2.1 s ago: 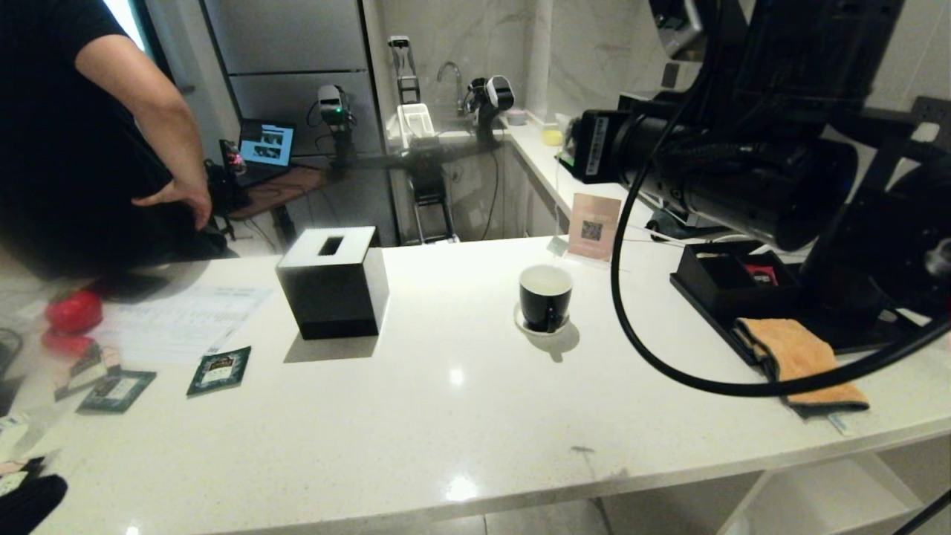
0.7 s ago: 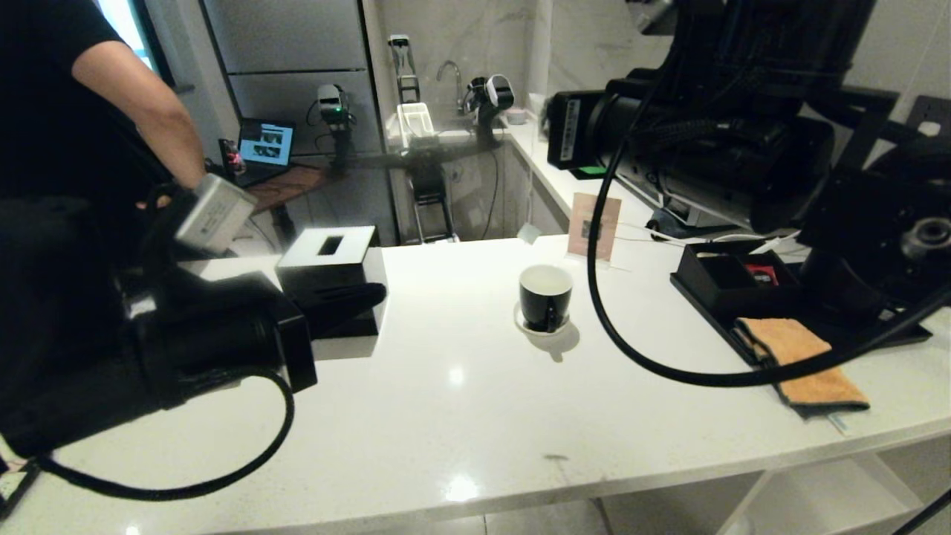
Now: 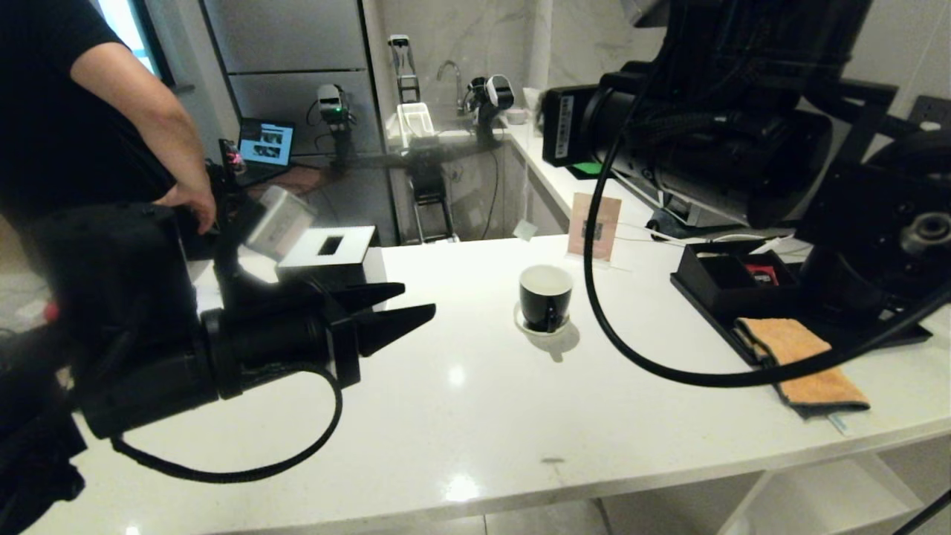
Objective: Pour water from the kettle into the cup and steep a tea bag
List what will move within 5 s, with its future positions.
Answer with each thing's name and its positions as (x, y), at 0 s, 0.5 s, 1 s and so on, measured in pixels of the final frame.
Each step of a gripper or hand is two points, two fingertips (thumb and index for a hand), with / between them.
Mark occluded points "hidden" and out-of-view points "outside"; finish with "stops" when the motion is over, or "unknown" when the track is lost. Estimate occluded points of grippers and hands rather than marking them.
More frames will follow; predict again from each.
pyramid tea bag: (535, 106) (522, 108) (496, 116) (481, 119) (473, 120) (470, 122) (467, 126) (461, 126) stops
person's right hand: (152, 205)/(202, 232) (146, 206)/(204, 232) (185, 187)/(219, 204) (232, 158)/(243, 159) (237, 152)/(247, 152) (238, 156)/(247, 157) (234, 149)/(241, 156) (240, 116)/(249, 126) (252, 85)/(263, 97) (272, 87)/(278, 100) (296, 93)/(301, 105)
robot's left gripper: (405, 291)/(437, 308) (401, 288)/(452, 316) (405, 254)/(462, 284) (416, 246)/(476, 279) (422, 247)/(483, 280) (429, 246)/(489, 278) (437, 238)/(498, 268) (444, 243)/(504, 274) stops
robot's right gripper: (550, 100)/(554, 99) (538, 102)/(541, 102) (513, 111)/(517, 111) (499, 114)/(502, 113) (488, 115)/(492, 114) (487, 117)/(491, 117) (485, 122)/(488, 121) (477, 118)/(480, 118) stops

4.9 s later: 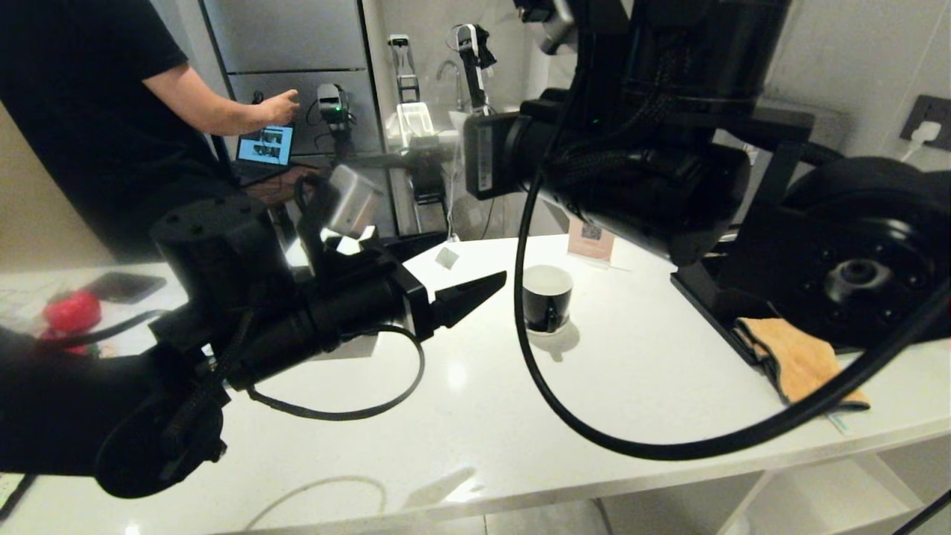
person's right hand: (294, 92)/(299, 104) (309, 97)/(316, 110) (316, 100)/(323, 112) (320, 101)/(327, 114) (324, 103)/(331, 115) (327, 104)/(334, 116) (326, 103)/(334, 115) (324, 101)/(332, 112) (316, 93)/(325, 104) (304, 93)/(314, 104) (303, 108)/(310, 119)
robot's left gripper: (447, 238)/(509, 272) (449, 239)/(508, 271) (470, 249)/(481, 255) (474, 252)/(475, 253) (471, 259)/(472, 260) (470, 257)/(471, 257) (467, 254)/(474, 257) (452, 251)/(493, 278) (442, 267)/(495, 304) (443, 247)/(501, 283) (449, 233)/(510, 268)

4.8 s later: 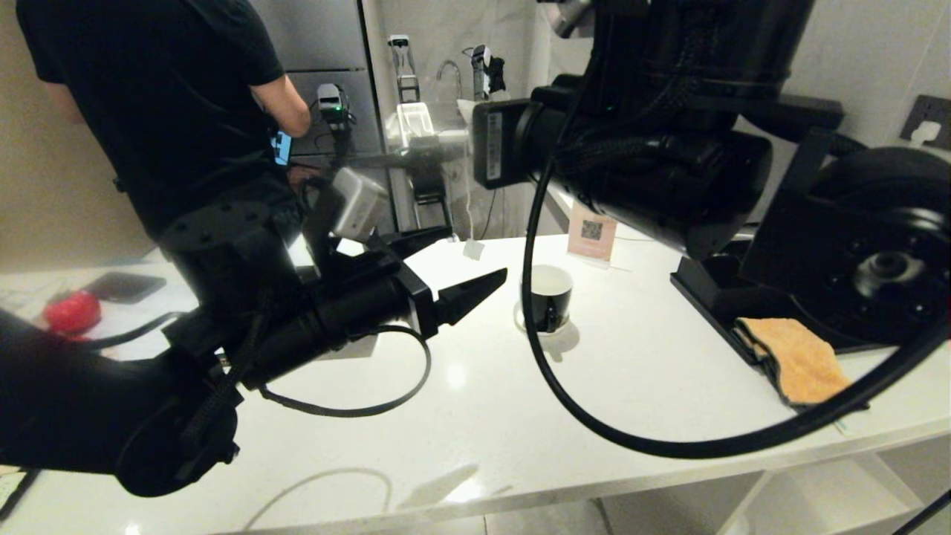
person's right hand: (300, 101)/(308, 111) (308, 118)/(314, 129) (315, 135)/(320, 148) (320, 146)/(325, 159) (315, 135)/(321, 146) (310, 123)/(317, 133) (304, 114)/(311, 123) (301, 113)/(307, 122) (313, 114)/(318, 124) stops
robot's left gripper: (448, 233)/(508, 268) (450, 234)/(511, 270) (453, 237)/(509, 270) (477, 250)/(481, 253) (477, 251)/(478, 252) (475, 250)/(476, 251) (474, 248)/(476, 249) (467, 243)/(482, 252) (453, 241)/(497, 268) (450, 238)/(505, 272) (454, 239)/(513, 276)
robot's right gripper: (486, 112)/(489, 112) (486, 111)/(490, 111) (486, 111)/(490, 111) (486, 111)/(490, 111) (491, 114)/(495, 113) (492, 114)/(495, 113) (492, 112)/(496, 111) (492, 112)/(496, 111) (493, 110)/(497, 109) (497, 103)/(501, 102) (499, 99)/(503, 98)

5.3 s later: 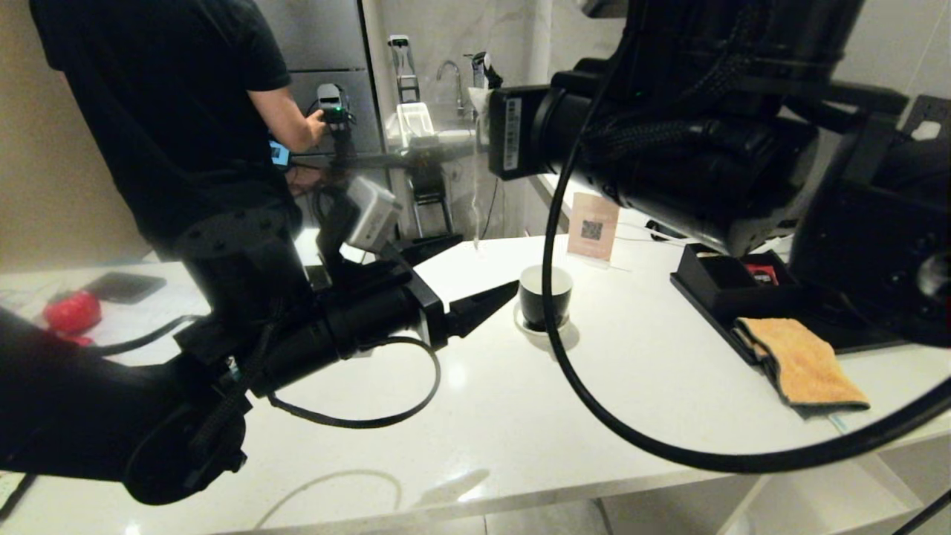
pyramid tea bag: (481, 106) (480, 111) (478, 116) (478, 120) (477, 121) (477, 122) (477, 122) (480, 126) (498, 156) (519, 209) (530, 249)
person's right hand: (319, 111)/(325, 123) (315, 107)/(322, 119) (309, 103)/(317, 115) (296, 105)/(305, 117) (296, 129)/(301, 138) (304, 147)/(309, 156) (312, 157)/(317, 167) stops
robot's left gripper: (460, 240)/(521, 280) (461, 242)/(523, 283) (461, 244)/(523, 284) (461, 245)/(523, 285) (461, 246)/(523, 287) (470, 242)/(512, 269) (490, 257)/(491, 258) (489, 257)/(490, 258) stops
robot's right gripper: (498, 101)/(502, 100) (497, 111)/(501, 111) (496, 113)/(500, 112) (496, 114)/(499, 113) (494, 117)/(498, 116) (494, 118)/(497, 117) (494, 118)/(498, 117) (494, 118)/(498, 117) (517, 143)/(521, 143) (533, 195)/(536, 195) (540, 243)/(543, 242)

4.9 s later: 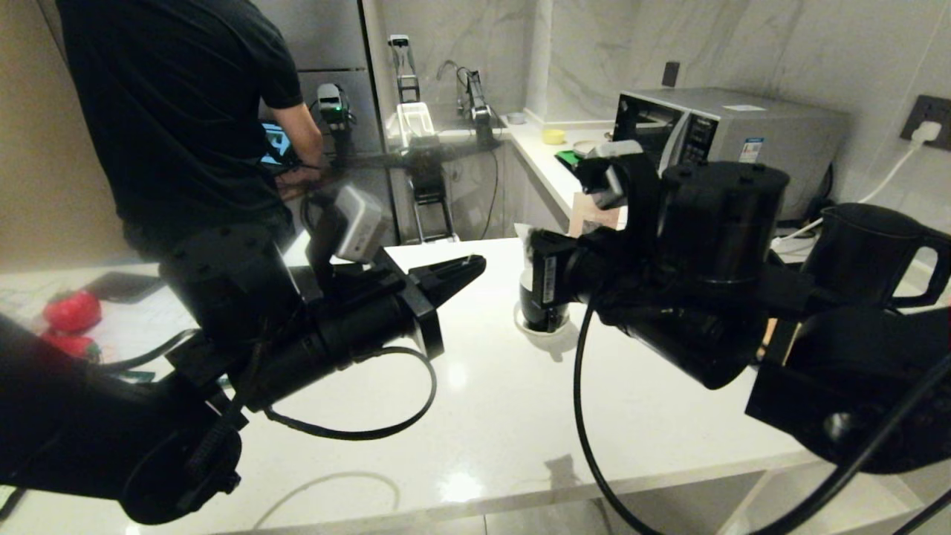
pyramid tea bag: (529, 242) (532, 267) (529, 286) (528, 291) (529, 293) (493, 332) (428, 374) hidden hidden (517, 396) (511, 408)
person's right hand: (316, 158)/(322, 168) (316, 156)/(322, 167) (307, 139)/(312, 149) (295, 122)/(301, 129) (309, 120)/(314, 130) (321, 123)/(325, 135) (327, 129)/(331, 141) (325, 129)/(329, 142) (313, 125)/(318, 137) (303, 120)/(308, 132) outside
robot's left gripper: (483, 260)/(484, 261) (484, 263)/(485, 264) (484, 264)/(485, 265) (485, 289)/(486, 291) (482, 300)/(483, 301) (481, 297)/(483, 298) (479, 308)/(481, 310) (469, 346)/(470, 347) (469, 349)/(470, 351) (468, 348)/(469, 350) (465, 360)/(466, 361)
robot's right gripper: (538, 235)/(541, 234) (543, 257)/(545, 256) (529, 275)/(574, 264) (529, 283)/(596, 266) (534, 278)/(609, 260) (534, 285)/(612, 266) (535, 283)/(614, 264) (549, 267)/(630, 251) (606, 238)/(683, 228) (740, 219)/(764, 219) (886, 262)/(888, 262)

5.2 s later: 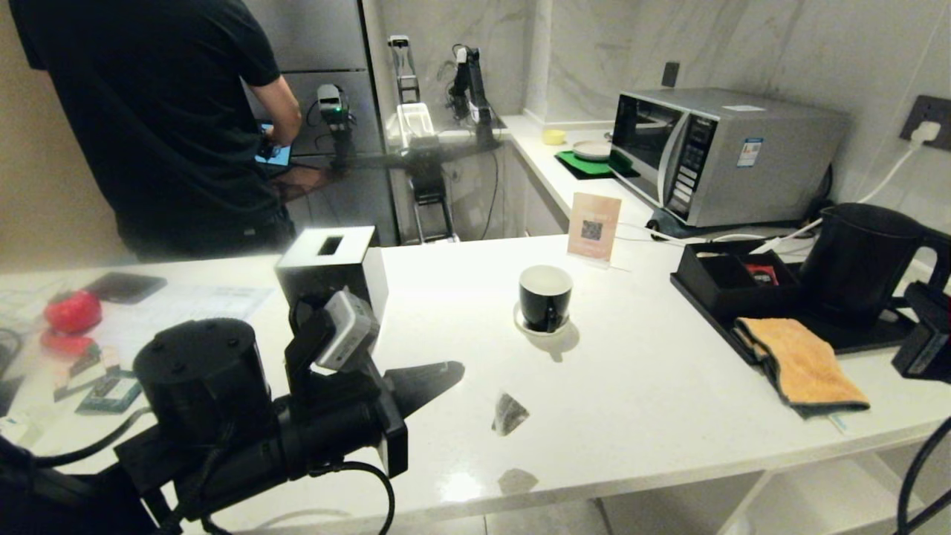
pyramid tea bag: (508, 413) (414, 458) (401, 455) (491, 432) (484, 440) (473, 439) (439, 451) (404, 447) (415, 417) (413, 398) (448, 390)
robot's left gripper: (462, 368)/(463, 369) (455, 381)/(456, 383) (453, 386)/(454, 387) (454, 389)/(456, 391) (456, 392)/(457, 394) (449, 397)/(450, 398) (437, 386)/(439, 388) (435, 378)/(436, 379) (441, 347)/(442, 348) (450, 318)/(451, 320) (438, 324)/(439, 325)
robot's right gripper: (911, 290)/(914, 290) outside outside outside outside outside outside stops

